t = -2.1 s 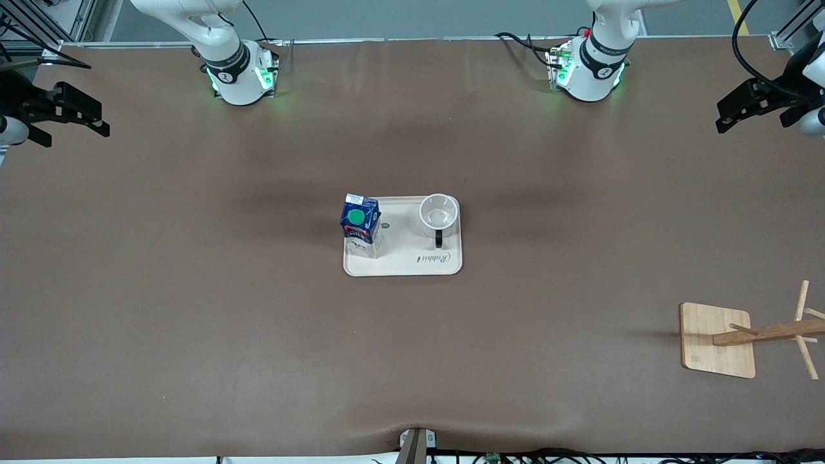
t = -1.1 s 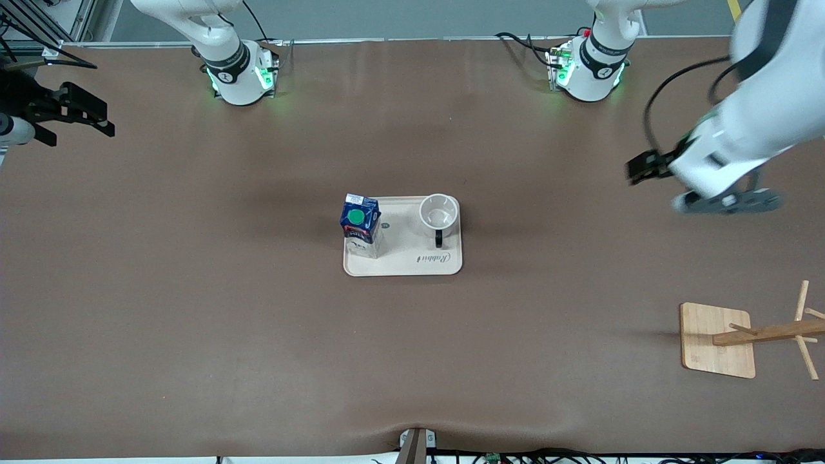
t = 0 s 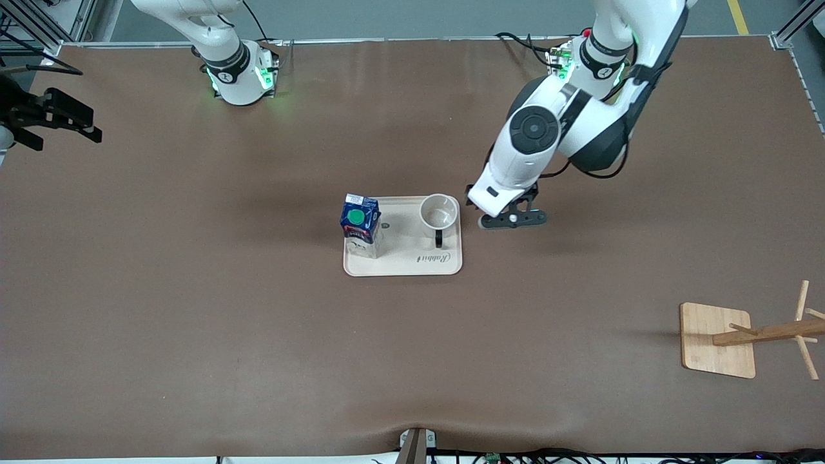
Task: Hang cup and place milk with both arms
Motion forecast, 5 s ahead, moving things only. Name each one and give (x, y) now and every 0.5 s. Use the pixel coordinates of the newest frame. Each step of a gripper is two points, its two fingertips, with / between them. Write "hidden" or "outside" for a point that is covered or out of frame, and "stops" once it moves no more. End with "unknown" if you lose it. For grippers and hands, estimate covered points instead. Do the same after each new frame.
white smiley cup: (438, 215) (438, 215) (438, 215) (443, 217) (462, 225) (527, 234) (620, 239) (699, 237) (779, 236) (789, 254) (792, 273)
robot's left gripper: (477, 205)/(512, 203) (446, 215)/(474, 213) (443, 210)/(463, 209) (453, 215)/(455, 215) (461, 217)/(464, 217) (545, 222)/(549, 221) (665, 231)/(669, 231) (794, 223)/(798, 223) (819, 232)/(822, 233) (824, 247)/outside outside
robot's right gripper: (45, 145)/(100, 138) (56, 165)/(106, 159) (72, 178)/(119, 173) (121, 179)/(163, 176) (164, 188)/(202, 189) (230, 194)/(269, 198) (307, 203)/(346, 207) (331, 206)/(371, 209) (334, 210)/(372, 214) (336, 212)/(374, 217) (342, 216)/(370, 219)

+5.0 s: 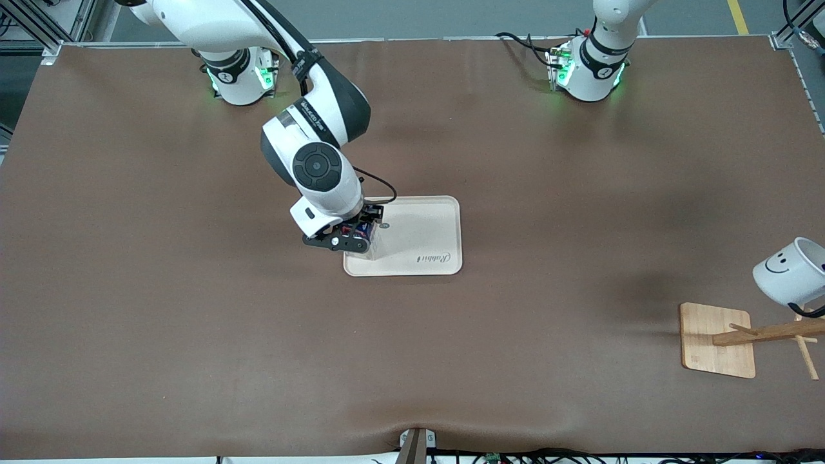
white smiley cup: (793, 275) (791, 282) (789, 289) (788, 304) (785, 330) (784, 325) (783, 320) stops
blue and white milk carton: (361, 228) (327, 225) (282, 227) (211, 239) (162, 235) (159, 234) (156, 232) stops
robot's left gripper: outside outside (823, 286)/(824, 287) (821, 293)/(824, 294) (814, 291)/outside outside outside (823, 213)/outside (770, 180)/(818, 173) (745, 154)/(796, 146) (743, 159)/(795, 154)
robot's right gripper: (341, 216)/(369, 220) (322, 212)/(349, 216) (255, 215)/(283, 221) (177, 233)/(204, 238) (115, 227)/(142, 230) (106, 227)/(131, 227) (115, 227)/(139, 228) (109, 227)/(145, 227) (96, 232)/(134, 231) (67, 243)/(111, 240) (45, 220)/(93, 212)

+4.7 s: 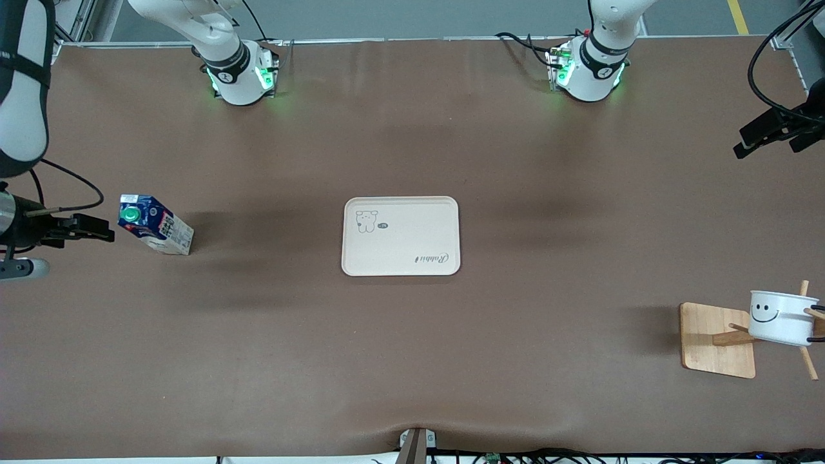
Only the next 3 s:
robot's left gripper: (738, 155)/(790, 149) (745, 160)/(797, 155) (733, 161)/(786, 157) (718, 141)/(772, 136) (712, 134)/(768, 128) (715, 139)/(772, 135) (728, 139)/(785, 138)
robot's right gripper: (63, 242)/(110, 237) (33, 208)/(84, 198) outside/(47, 148) outside/(48, 141) (4, 134)/(59, 133) (15, 130)/(74, 129) (8, 138)/(67, 137)

